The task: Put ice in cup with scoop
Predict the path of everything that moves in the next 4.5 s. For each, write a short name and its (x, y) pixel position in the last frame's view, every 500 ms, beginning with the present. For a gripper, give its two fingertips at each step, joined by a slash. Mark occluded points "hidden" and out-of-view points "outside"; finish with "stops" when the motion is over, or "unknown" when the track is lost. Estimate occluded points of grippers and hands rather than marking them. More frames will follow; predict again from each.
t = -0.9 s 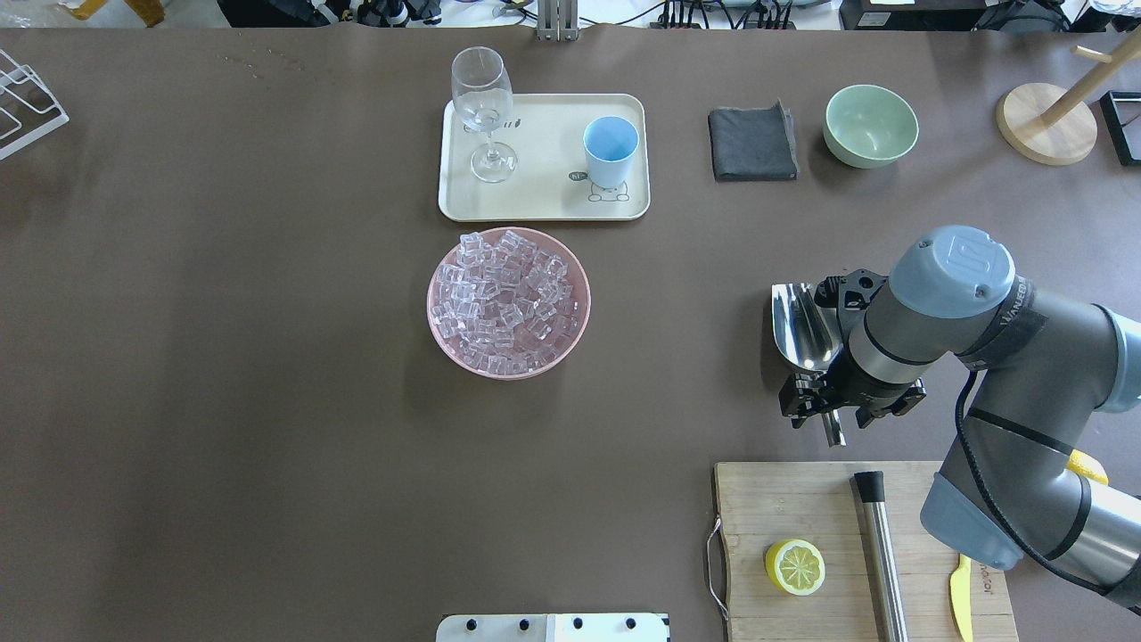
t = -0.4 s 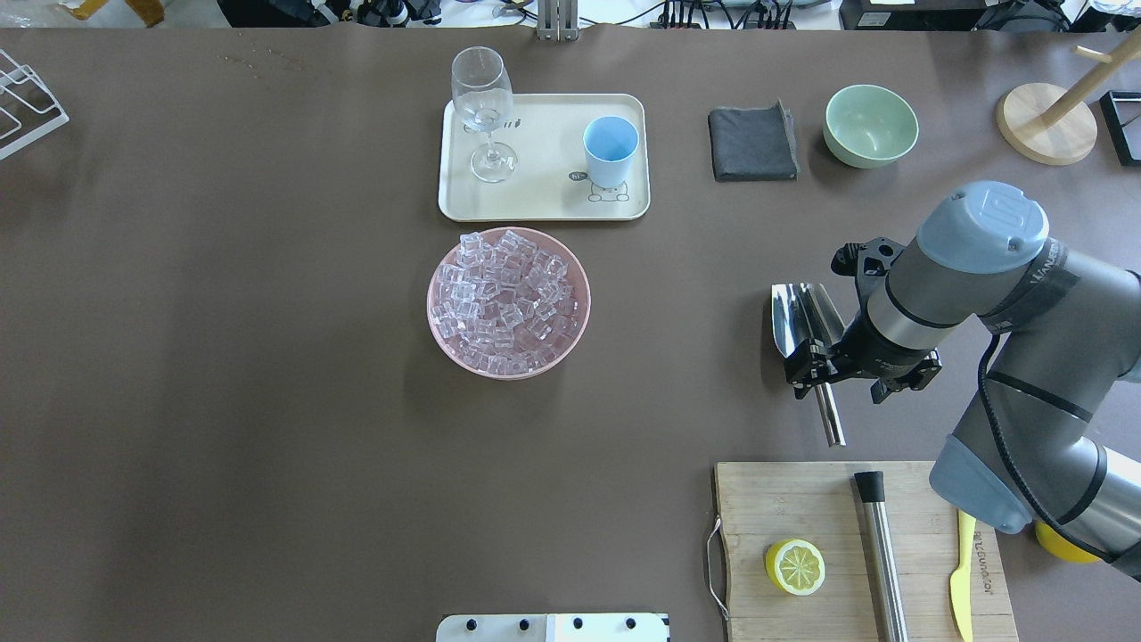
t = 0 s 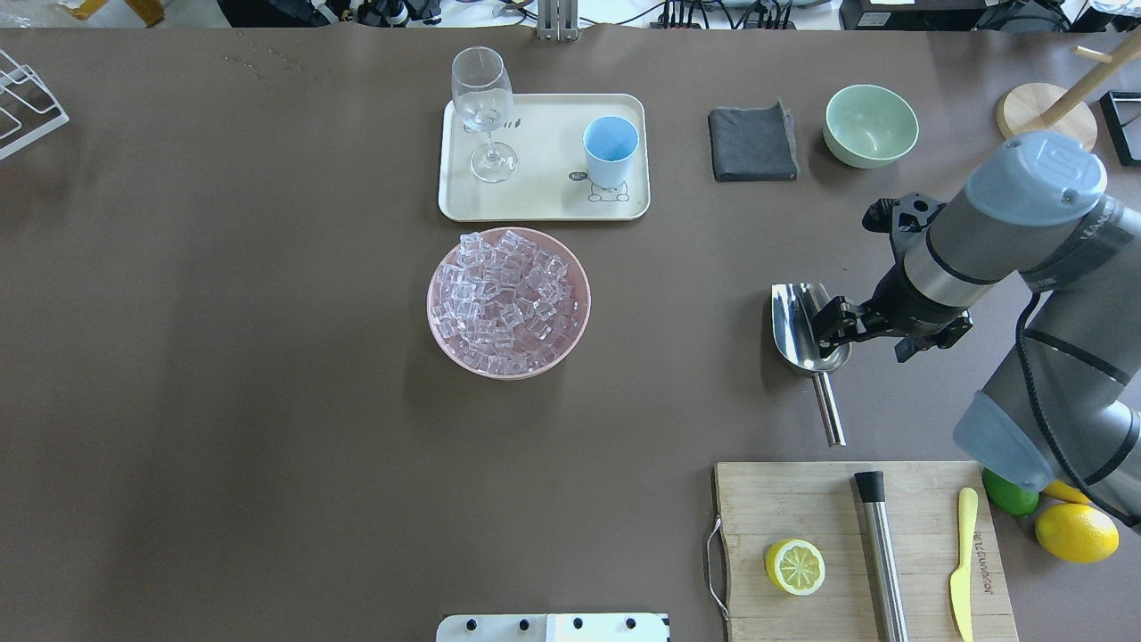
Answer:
robot's right gripper: (821, 354)/(892, 357) (882, 312)/(952, 306) (949, 293)/(1021, 285) (1036, 291)/(1108, 279) (1128, 288)/outside outside outside outside stops

